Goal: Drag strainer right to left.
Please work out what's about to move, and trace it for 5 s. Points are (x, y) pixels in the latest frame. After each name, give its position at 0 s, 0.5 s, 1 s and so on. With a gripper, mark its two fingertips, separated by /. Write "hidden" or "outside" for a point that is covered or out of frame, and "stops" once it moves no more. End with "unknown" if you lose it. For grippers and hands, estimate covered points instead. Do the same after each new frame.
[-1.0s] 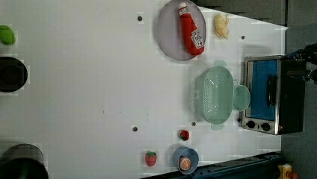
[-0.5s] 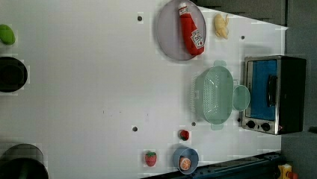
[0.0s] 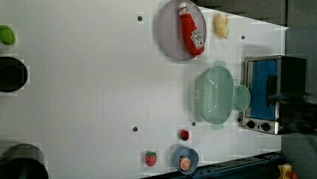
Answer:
green oval strainer: (214, 95) (214, 95) (214, 95) (209, 97) (202, 100) (195, 103) (185, 102) (169, 100) (152, 101) (145, 97) (134, 99)
black two-finger gripper: (269, 98)/(277, 122) (215, 99)/(222, 118) (207, 80)/(208, 101) (199, 82)/(198, 104) (191, 87)/(191, 108) (184, 91)/(184, 112) (173, 89)/(174, 112) (156, 85)/(158, 110) (135, 84)/(139, 108) (126, 84)/(129, 109) (115, 85)/(118, 111)

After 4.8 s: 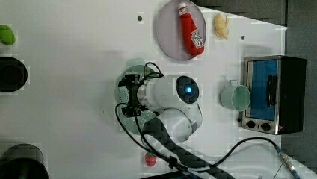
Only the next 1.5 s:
green oval strainer: (138, 99) (129, 100) (123, 101) (122, 101)
black two-finger gripper: (119, 85)/(122, 110) (109, 85)/(112, 111) (107, 89)/(113, 114) (114, 94)/(121, 118)

